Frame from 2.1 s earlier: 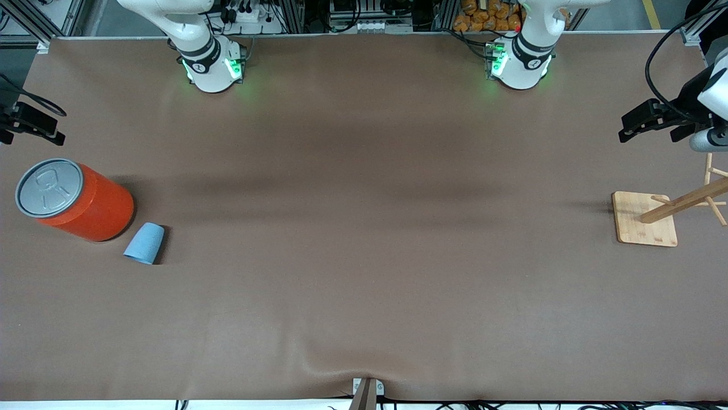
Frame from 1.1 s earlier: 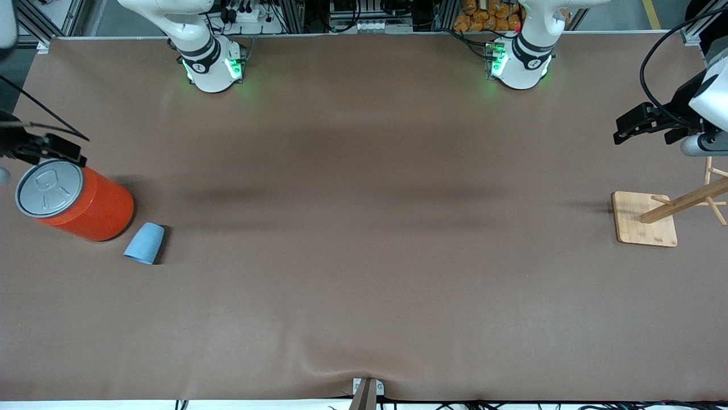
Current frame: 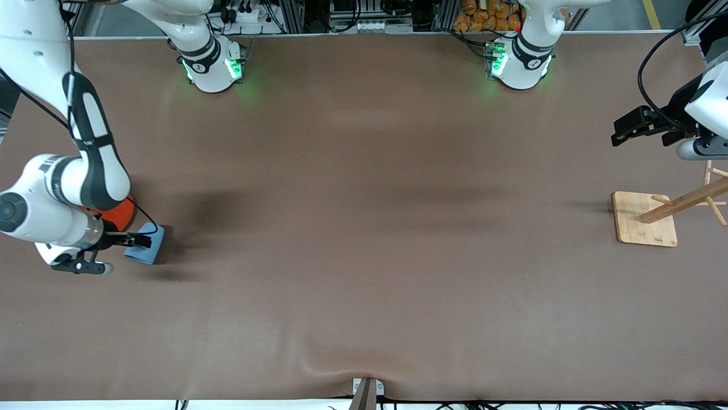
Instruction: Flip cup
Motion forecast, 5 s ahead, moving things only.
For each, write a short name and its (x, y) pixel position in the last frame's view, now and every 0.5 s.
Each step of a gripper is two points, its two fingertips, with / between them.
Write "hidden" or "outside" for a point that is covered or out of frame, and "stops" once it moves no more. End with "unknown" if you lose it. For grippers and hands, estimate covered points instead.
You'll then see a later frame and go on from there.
light blue cup: (144, 244) (144, 244) (145, 245) (169, 248) (236, 239) (304, 230) (359, 223) (367, 221) (367, 216) stops
robot's left gripper: (615, 142)/(661, 142) (615, 143)/(661, 143) (615, 144)/(661, 143) (615, 144)/(661, 143) (616, 144)/(662, 143) (614, 146)/(659, 145) (613, 147)/(659, 146) (612, 148)/(658, 147) (612, 148)/(657, 147) (601, 149)/(643, 149) (558, 171)/(584, 171)
robot's right gripper: (116, 241)/(146, 244) (131, 245)/(160, 246) (132, 250)/(157, 244) (156, 255)/(174, 235) (255, 250)/(264, 224) (328, 237)/(332, 212) (364, 235)/(366, 212) (368, 234)/(368, 206) (368, 217)/(374, 188) (301, 220)/(323, 192) (203, 230)/(240, 211)

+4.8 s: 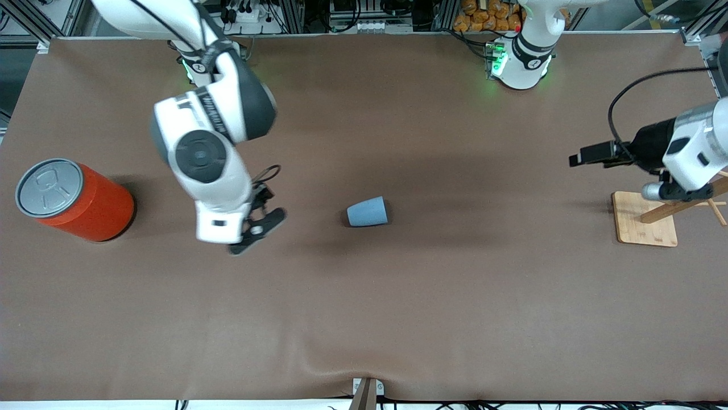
light blue cup: (367, 212) (367, 212) (367, 212) (367, 212) (367, 212) (367, 212) (367, 212) (368, 213) (371, 218) (379, 218) (427, 225)
robot's left gripper: (570, 163)/(601, 164) (512, 180)/(533, 180) (450, 194)/(470, 195) (415, 207)/(428, 208) (392, 206)/(405, 206) (385, 208)/(396, 208) (369, 208)/(380, 207) (370, 213)/(376, 213) (371, 215)/(372, 215) (374, 221)/(374, 220) (414, 223)/(415, 223)
robot's right gripper: (228, 230)/(260, 206) (169, 225)/(210, 219) (131, 218)/(171, 217) (106, 200)/(144, 202) (71, 171)/(110, 170) (45, 160)/(88, 158) (32, 132)/(78, 131) (29, 135)/(77, 135) (13, 135)/(60, 136) (16, 136)/(62, 139) (23, 131)/(69, 136)

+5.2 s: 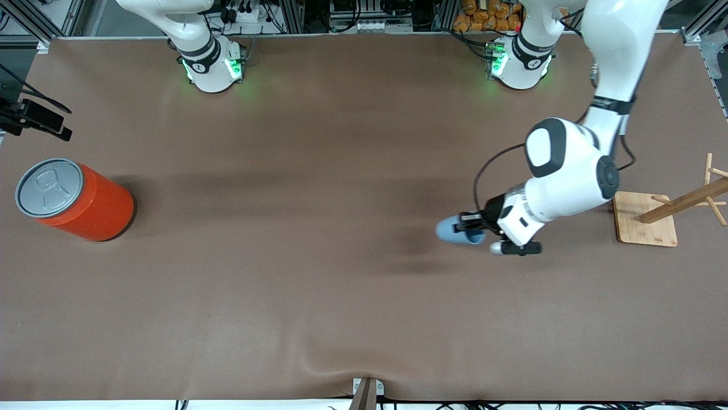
light blue cup: (460, 230) (520, 226) (531, 217) stops
robot's left gripper: (455, 229)/(456, 229) (517, 224)/(519, 224) (526, 217)/(528, 217) (526, 224)/(528, 224) (521, 227)/(541, 225) (523, 226)/(555, 224) (541, 230)/(578, 227) (550, 236)/(588, 232) (564, 224)/(605, 223) (602, 192)/(648, 192) (619, 149)/(668, 148)

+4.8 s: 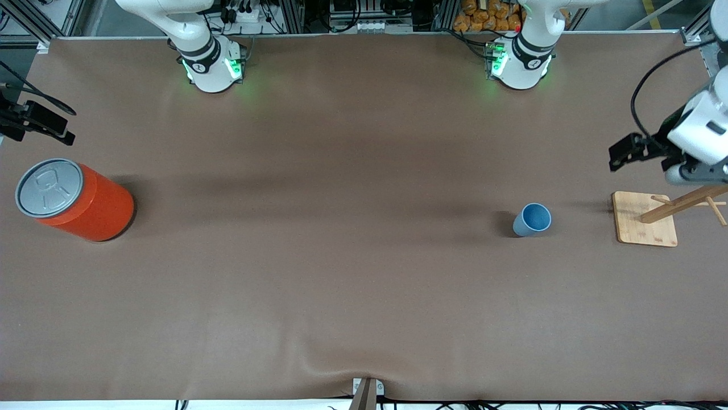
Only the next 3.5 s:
robot's left gripper: (613, 168)/(661, 167) (645, 145)/(696, 145) (659, 140)/(711, 137) (642, 135)/(693, 132) (642, 135)/(693, 132) (640, 135)/(691, 132) (635, 134)/(686, 132) (629, 133)/(678, 132)

